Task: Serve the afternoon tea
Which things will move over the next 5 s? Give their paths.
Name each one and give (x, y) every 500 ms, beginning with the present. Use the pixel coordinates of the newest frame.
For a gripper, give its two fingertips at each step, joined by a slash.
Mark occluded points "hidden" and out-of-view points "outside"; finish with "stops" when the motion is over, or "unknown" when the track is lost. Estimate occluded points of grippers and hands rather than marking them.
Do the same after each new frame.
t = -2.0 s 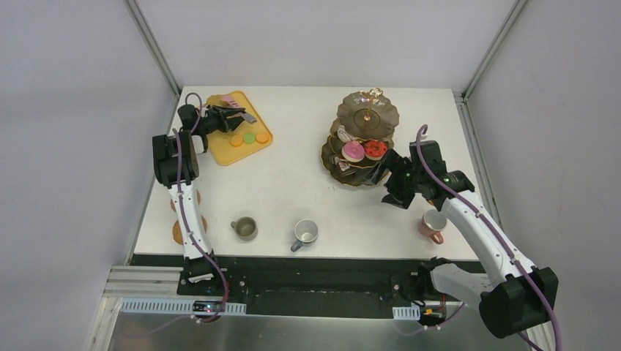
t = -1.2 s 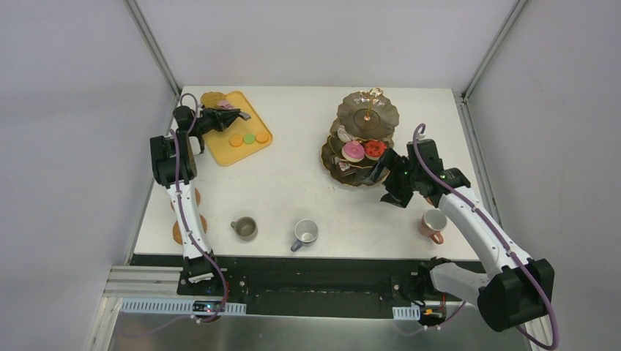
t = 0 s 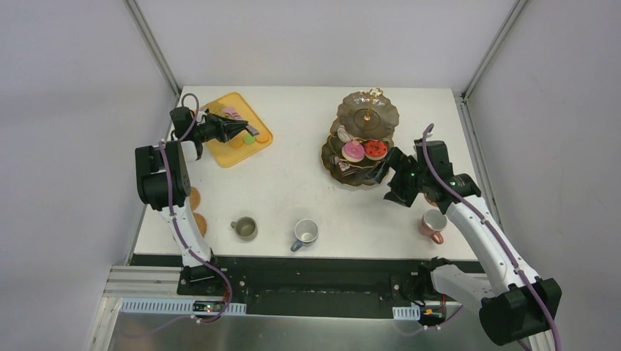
pink-tipped metal tongs: (240, 120) (222, 131) (224, 149) (210, 144) (207, 135) (211, 133) (213, 133) (213, 128) (213, 122) stops
robot's left gripper: (247, 122)/(247, 121) (229, 138)/(229, 138) (226, 163)/(228, 162) (208, 152)/(212, 152) (206, 142)/(211, 141) (208, 145)/(213, 143) (212, 145)/(217, 142) (216, 139)/(220, 135) (216, 130)/(219, 125) stops

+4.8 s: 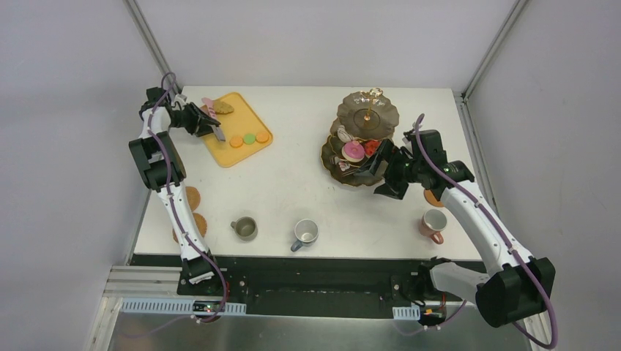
pink-tipped metal tongs: (213, 120) (216, 118) (217, 118) (216, 119) (215, 121) (215, 133) (213, 141) stops
robot's left gripper: (218, 128)/(220, 123) (221, 126)/(223, 121) (223, 124)/(224, 121) (224, 129)/(225, 127) (221, 119)/(221, 117) (227, 142)/(229, 142) (208, 149)/(213, 149) (208, 149)/(219, 150) (203, 149)/(220, 151) (207, 155)/(218, 155) (210, 154)/(215, 154)

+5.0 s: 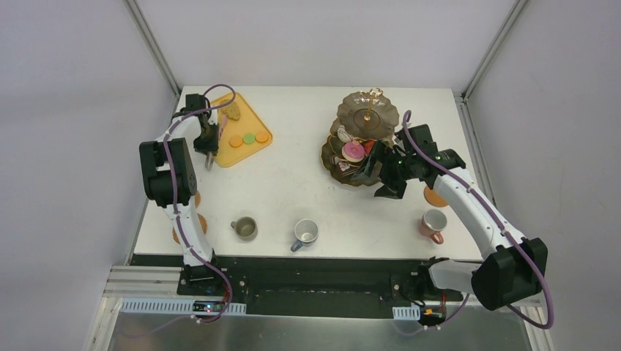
pink-tipped metal tongs: (216, 141) (219, 139) (224, 129) (225, 116) (230, 123) (230, 130) (227, 136) (225, 138) (226, 137) (231, 122) (264, 125)
robot's left gripper: (210, 154)/(215, 154) (214, 152)/(219, 151) (227, 143)/(228, 139) (233, 125)/(233, 120) (230, 135)/(234, 130) (232, 141)/(237, 136) (229, 150)/(241, 143) (219, 148)/(231, 141) (229, 151)/(233, 149) (228, 148)/(230, 147) (269, 142)/(271, 141)
robot's right gripper: (354, 179)/(375, 192) (354, 178)/(375, 190) (353, 173)/(375, 186) (354, 170)/(375, 183) (354, 171)/(375, 185) (355, 171)/(376, 185) (355, 170)/(376, 185) (354, 171)/(374, 186) (354, 169)/(374, 184) (356, 167)/(377, 182) (365, 151)/(386, 167)

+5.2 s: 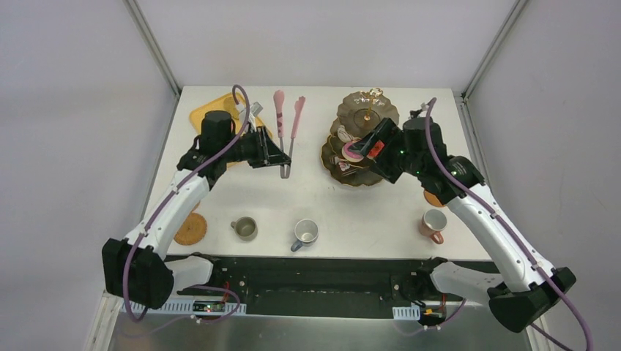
pink-tipped metal tongs: (287, 133) (296, 142) (288, 143) (280, 148) (274, 151) (277, 144) (276, 116) (277, 97) (275, 99) (276, 107) (277, 112)
robot's left gripper: (289, 159)/(291, 158) (294, 172)/(296, 172) (283, 168)/(285, 168) (270, 166)/(273, 165) (261, 168)/(264, 168) (241, 166)/(262, 164) (265, 174)/(278, 166) (279, 146)/(290, 139) (282, 135)/(284, 134) (278, 147)/(281, 145) (282, 147)/(285, 145)
robot's right gripper: (351, 148)/(370, 164) (295, 150)/(316, 160) (289, 158)/(289, 158) (277, 163)/(277, 163) (267, 171)/(267, 171) (275, 155)/(275, 155) (268, 137)/(268, 137) (263, 111)/(263, 111) (258, 114)/(257, 115) (271, 102)/(272, 107) (267, 100)/(267, 100)

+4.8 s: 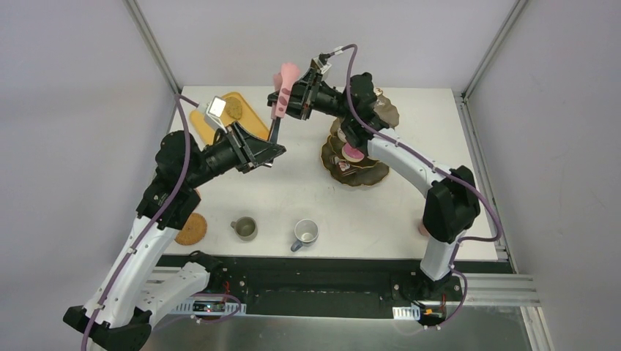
pink-tipped metal tongs: (278, 111) (275, 115) (275, 116) (276, 114) (269, 117) (249, 119) (226, 118) (214, 115) (202, 117) (207, 119) (210, 116)
robot's left gripper: (282, 148)/(284, 146) (282, 141)/(289, 137) (279, 138)/(286, 134) (277, 138)/(281, 135) (274, 134)/(277, 132) (226, 113)/(231, 109) (225, 126)/(230, 123) (218, 122)/(222, 121) (200, 125)/(203, 122) (204, 126)/(206, 124) (207, 123)/(208, 121)
robot's right gripper: (269, 97)/(268, 100) (265, 107)/(265, 107) (265, 107)/(265, 107) (266, 104)/(266, 104) (266, 102)/(266, 111) (280, 132)/(292, 147) (299, 167)/(315, 173) (305, 180)/(322, 184) (301, 179)/(318, 184) (297, 177)/(314, 182) (296, 176)/(313, 181)

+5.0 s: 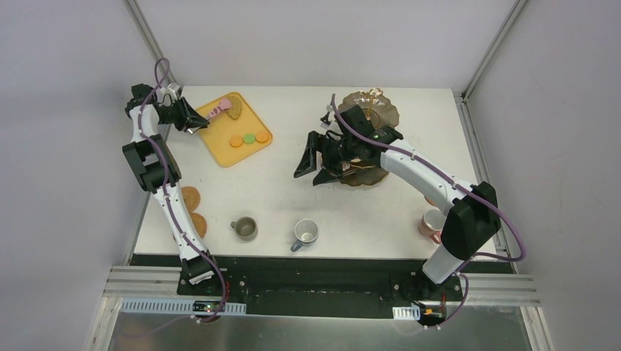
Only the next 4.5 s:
pink-tipped metal tongs: (211, 115) (210, 114) (206, 111) (212, 113) (230, 124) (227, 134) (230, 126) stops
robot's left gripper: (207, 123)/(209, 121) (219, 126)/(220, 125) (211, 120)/(212, 118) (206, 121)/(207, 119) (228, 136)/(233, 135) (221, 146)/(229, 145) (223, 136)/(231, 136) (225, 130)/(233, 129) (224, 136)/(237, 135) (226, 131)/(237, 131)

